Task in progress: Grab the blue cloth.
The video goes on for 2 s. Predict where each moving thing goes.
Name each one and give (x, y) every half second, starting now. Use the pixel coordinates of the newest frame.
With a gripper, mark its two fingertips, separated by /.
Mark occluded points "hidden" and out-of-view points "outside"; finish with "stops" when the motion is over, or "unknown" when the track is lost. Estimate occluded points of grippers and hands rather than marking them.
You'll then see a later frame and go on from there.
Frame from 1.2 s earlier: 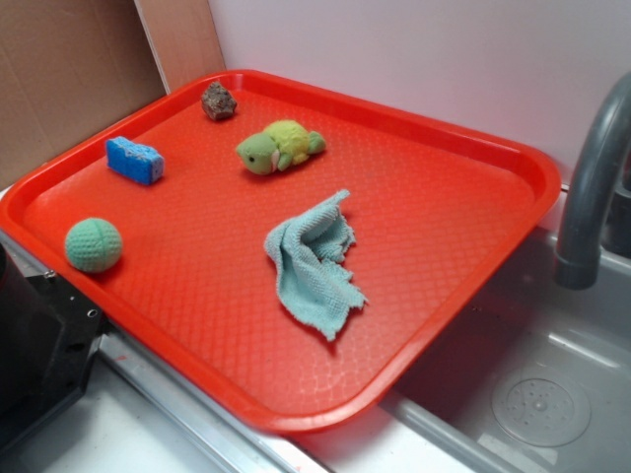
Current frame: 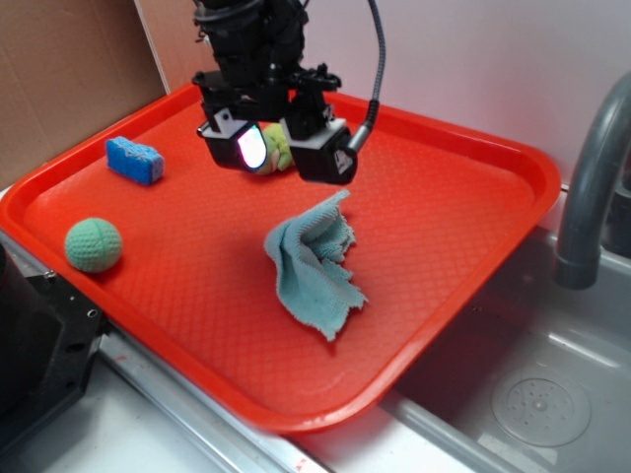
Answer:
light blue cloth: (314, 265) (316, 267) (324, 269) (270, 200) (210, 130)
robot's right gripper: (269, 174)/(339, 180) (291, 225)/(357, 243) (327, 257)/(384, 281) (308, 224)/(332, 236) (202, 51)/(216, 58)

